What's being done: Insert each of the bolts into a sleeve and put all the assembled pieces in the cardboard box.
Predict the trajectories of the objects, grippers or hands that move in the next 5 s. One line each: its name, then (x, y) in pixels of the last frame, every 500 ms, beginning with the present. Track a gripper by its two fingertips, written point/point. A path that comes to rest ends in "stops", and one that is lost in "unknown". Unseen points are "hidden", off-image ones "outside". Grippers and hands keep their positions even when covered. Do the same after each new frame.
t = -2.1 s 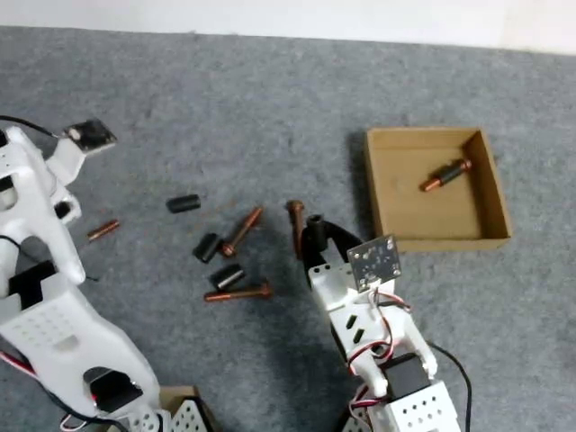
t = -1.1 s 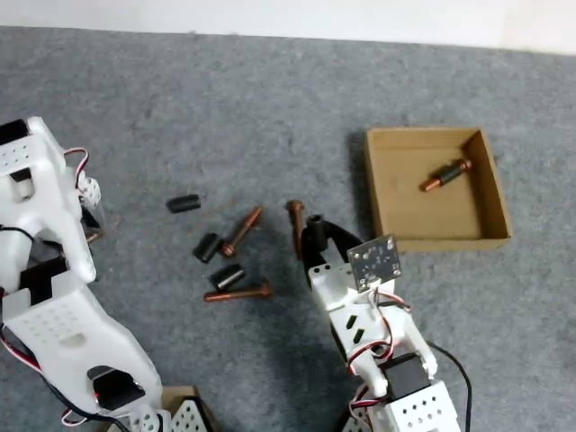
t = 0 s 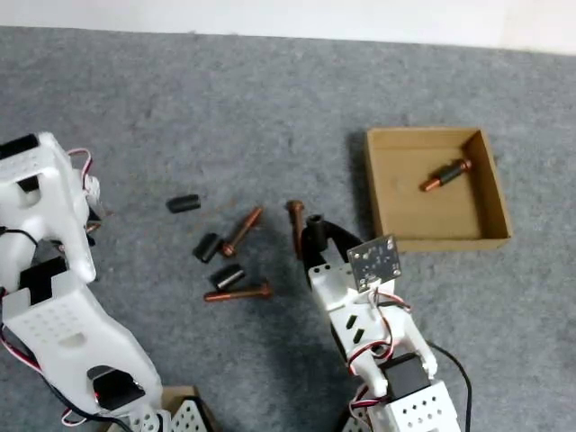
copper bolt: (86, 230) (86, 230) (86, 229) (85, 229) (88, 234) (90, 239) (89, 240) (68, 218) (46, 187) (101, 192) (165, 202)
black sleeve: (317, 233) (317, 233) (317, 233) (317, 233) (317, 233) (317, 233) (317, 233) (317, 233) (305, 239) (294, 245) (280, 253)
left gripper: (74, 223)/(91, 243) (59, 250)/(77, 215) (61, 251)/(78, 215) (61, 252)/(78, 215) (73, 253)/(83, 223) (82, 251)/(86, 231) (84, 247)/(86, 233) (61, 224)/(65, 211) (36, 191)/(40, 178) (92, 191)/(100, 180) (156, 198)/(167, 188)
right gripper: (306, 230)/(325, 223) (306, 230)/(325, 223) (306, 230)/(325, 223) (306, 230)/(325, 223) (306, 230)/(325, 223) (306, 230)/(325, 223) (306, 230)/(325, 223) (306, 230)/(325, 223) (293, 237)/(311, 227) (282, 244)/(299, 233) (268, 253)/(284, 241)

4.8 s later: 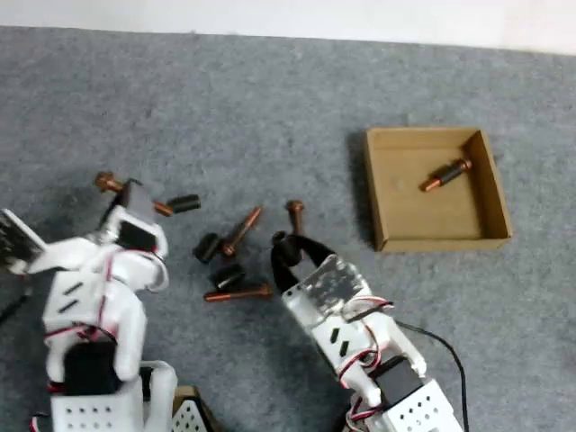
copper bolt: (134, 195) (212, 212) (233, 225) (253, 241) (256, 253) (261, 261) (269, 270) (271, 272) (300, 255) (378, 218) hidden
black sleeve: (287, 248) (269, 260) (270, 262) (270, 265) (269, 268) (270, 269) (271, 270) (271, 270) (299, 254) (378, 216) hidden
left gripper: (125, 192)/(136, 182) (202, 207)/(214, 197) (224, 220)/(237, 211) (243, 237)/(256, 229) (245, 247)/(259, 238) (245, 249)/(263, 239) (220, 243)/(276, 229) (194, 236)/(231, 202) (183, 238)/(193, 228) (159, 234)/(166, 236) (160, 242)/(167, 243)
right gripper: (275, 248)/(292, 237) (257, 260)/(273, 247) (257, 261)/(273, 247) (257, 265)/(274, 251) (257, 268)/(274, 254) (258, 268)/(275, 254) (258, 269)/(275, 256) (257, 268)/(274, 255) (285, 250)/(303, 238) (365, 209)/(386, 203) (382, 205)/(403, 203)

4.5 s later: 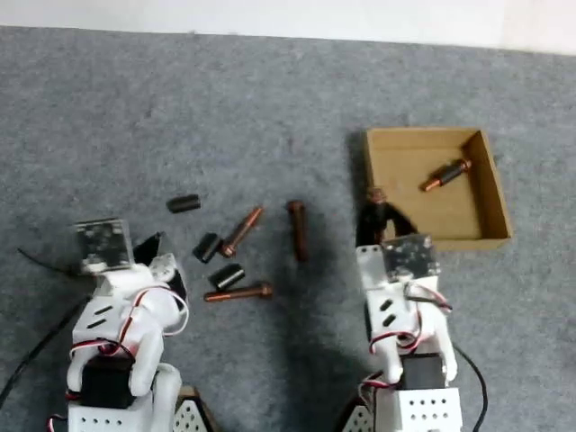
copper bolt: (378, 218) hidden hidden hidden hidden hidden (414, 204) stops
black sleeve: (378, 216) hidden hidden hidden hidden hidden (416, 196) stops
left gripper: (159, 234)/(166, 236) (160, 242)/(167, 243) (161, 250)/(168, 251) (161, 254)/(168, 254) (157, 251)/(164, 251) (153, 248)/(161, 248) (151, 247)/(158, 247) (151, 247)/(158, 247) (151, 247)/(158, 247) (151, 247)/(158, 247) (141, 246)/(149, 246)
right gripper: (365, 209)/(386, 203) (382, 205)/(403, 203) (399, 202)/(420, 203) (392, 203)/(413, 205) (348, 211)/(370, 211) (304, 219)/(327, 216) (279, 227)/(303, 221) (280, 229)/(303, 223) (280, 230)/(303, 224) (282, 234)/(304, 228) (271, 242)/(292, 233)

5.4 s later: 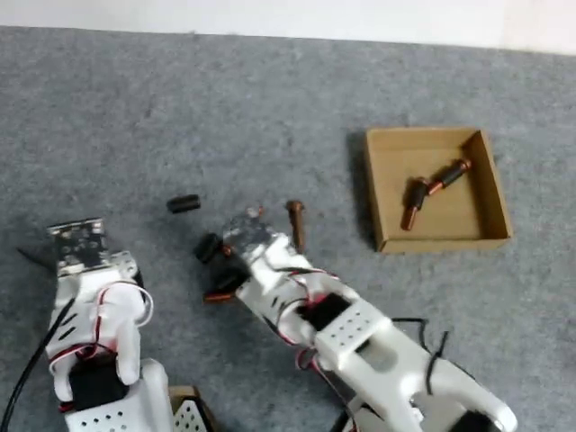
left gripper: (103, 241)/(110, 241) (81, 237)/(88, 235) stops
right gripper: (227, 272)/(242, 254) (207, 266)/(221, 243) (205, 263)/(220, 241) (203, 261)/(219, 239) (203, 259)/(220, 238) (210, 257)/(225, 237) (217, 256)/(230, 237) (225, 254)/(238, 235) (239, 248)/(256, 225) (211, 257)/(228, 232) (202, 257)/(217, 233)

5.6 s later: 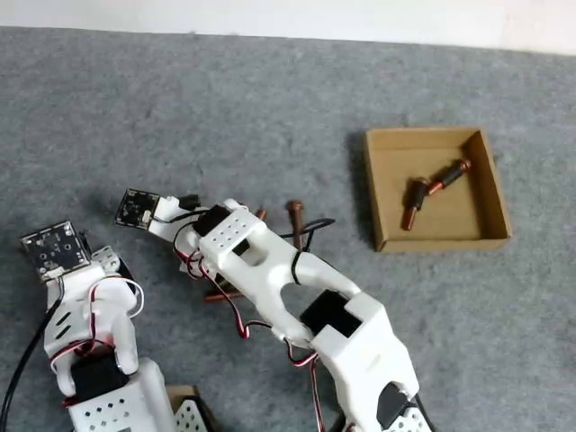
left gripper: (80, 235)/(87, 233) (80, 235)/(87, 233) (80, 235)/(87, 233) (80, 235)/(87, 233) (81, 234)/(89, 233) (85, 233)/(92, 232) (88, 232)/(95, 230) (108, 237)/(117, 236) (147, 237)/(157, 239) (212, 232)/(224, 239) (238, 232)/(259, 244)
right gripper: (200, 254)/(212, 232) (204, 250)/(213, 233) (216, 239)/(227, 223) (247, 230)/(260, 217) (279, 233)/(294, 222) (304, 226)/(323, 218) (330, 220)/(351, 215) (337, 220)/(358, 213) stops

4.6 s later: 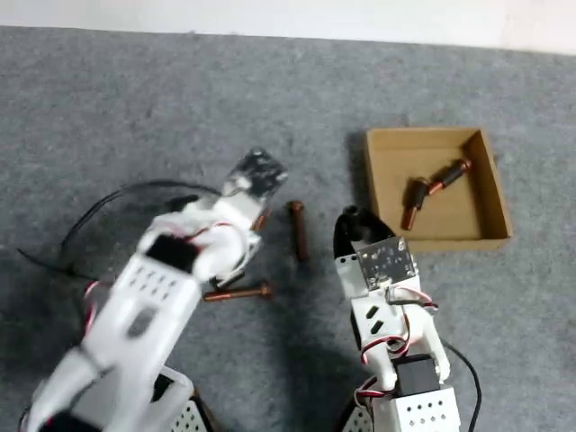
copper bolt: (251, 236) hidden hidden (251, 236) hidden hidden hidden hidden hidden hidden (113, 239)
left gripper: (225, 231)/(238, 239) (241, 232)/(265, 245) (240, 233)/(263, 245) (239, 234)/(262, 245) (239, 234)/(258, 244) (241, 235)/(254, 244) (233, 235)/(245, 243) (219, 233)/(231, 241) (178, 234)/(187, 243) (130, 236)/(137, 247) (101, 237)/(107, 249)

